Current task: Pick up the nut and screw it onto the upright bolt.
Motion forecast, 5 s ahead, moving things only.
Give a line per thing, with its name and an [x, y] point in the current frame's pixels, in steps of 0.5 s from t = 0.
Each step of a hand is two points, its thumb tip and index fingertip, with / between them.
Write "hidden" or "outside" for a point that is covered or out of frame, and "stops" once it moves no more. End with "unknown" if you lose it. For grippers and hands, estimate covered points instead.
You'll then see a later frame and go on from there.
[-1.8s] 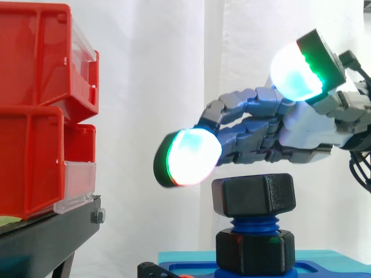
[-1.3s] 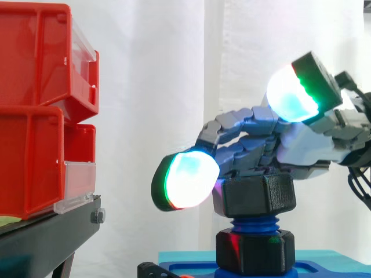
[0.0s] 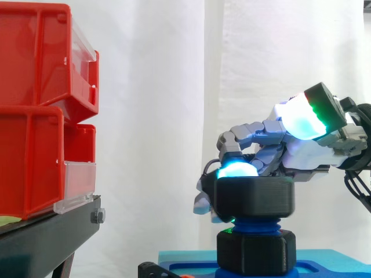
robot hand with glowing fingertips: [293, 106]/[237, 204] [296, 105]/[277, 197] [296, 73]/[231, 167] [295, 61]/[199, 156] [295, 73]/[192, 170] [293, 84]/[185, 183] [290, 99]/[193, 197] [296, 108]/[220, 200] [301, 116]/[248, 204] [296, 61]/[255, 142] [293, 32]/[187, 119]

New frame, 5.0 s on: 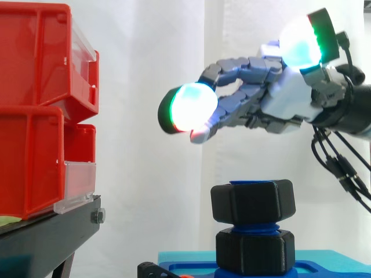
robot hand with glowing fingertips: [293, 32]/[187, 119] [294, 57]/[177, 157] [292, 80]/[174, 189] [296, 88]/[178, 201] [298, 97]/[202, 203] [305, 118]/[243, 206] [298, 88]/[239, 174] [297, 89]/[201, 176] [297, 92]/[199, 178] [298, 97]/[206, 186] [299, 102]/[213, 194]

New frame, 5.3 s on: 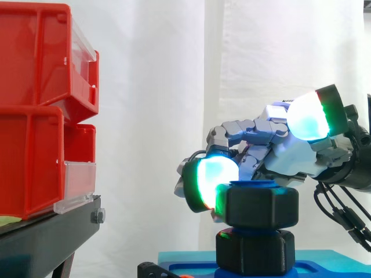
robot hand with glowing fingertips: [299, 105]/[217, 198] [300, 84]/[231, 175] [300, 64]/[236, 151] [293, 51]/[204, 133] [284, 58]/[187, 146] [285, 79]/[187, 173] [288, 95]/[191, 188] [292, 106]/[198, 196] [295, 109]/[205, 195] [296, 102]/[215, 181] [297, 90]/[218, 164]

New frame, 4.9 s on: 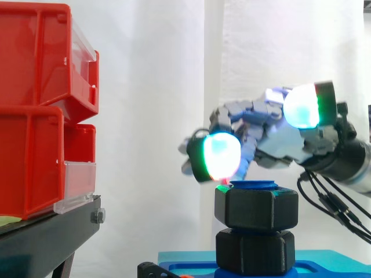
robot hand with glowing fingertips: [297, 96]/[223, 170] [296, 67]/[199, 144] [302, 61]/[175, 130] [317, 97]/[162, 145] [323, 106]/[168, 155] [329, 115]/[173, 164] [329, 129]/[174, 184] [283, 146]/[153, 208] [288, 124]/[153, 206] [314, 103]/[161, 190] [320, 110]/[176, 204]

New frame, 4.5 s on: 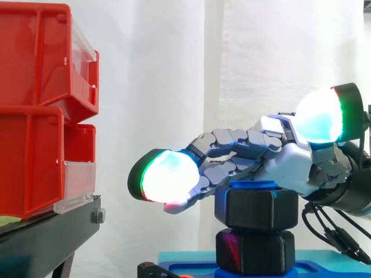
robot hand with glowing fingertips: [314, 103]/[161, 190] [320, 110]/[176, 204] [326, 118]/[190, 217] [330, 126]/[204, 223] [334, 125]/[219, 219] [331, 89]/[266, 186] [333, 52]/[238, 140] [335, 43]/[196, 114] [334, 72]/[179, 133] [332, 105]/[183, 169] [331, 125]/[188, 192]

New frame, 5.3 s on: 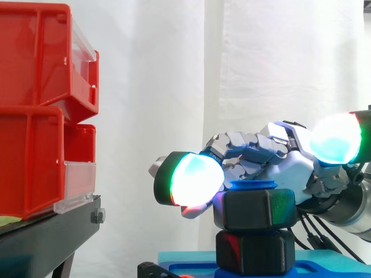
robot hand with glowing fingertips: [332, 125]/[192, 194] [334, 127]/[199, 195] [333, 133]/[207, 200] [337, 143]/[224, 212] [341, 139]/[236, 206] [344, 124]/[240, 184] [346, 110]/[236, 165] [348, 97]/[226, 149] [345, 122]/[205, 127] [335, 123]/[187, 127] [317, 137]/[163, 161]

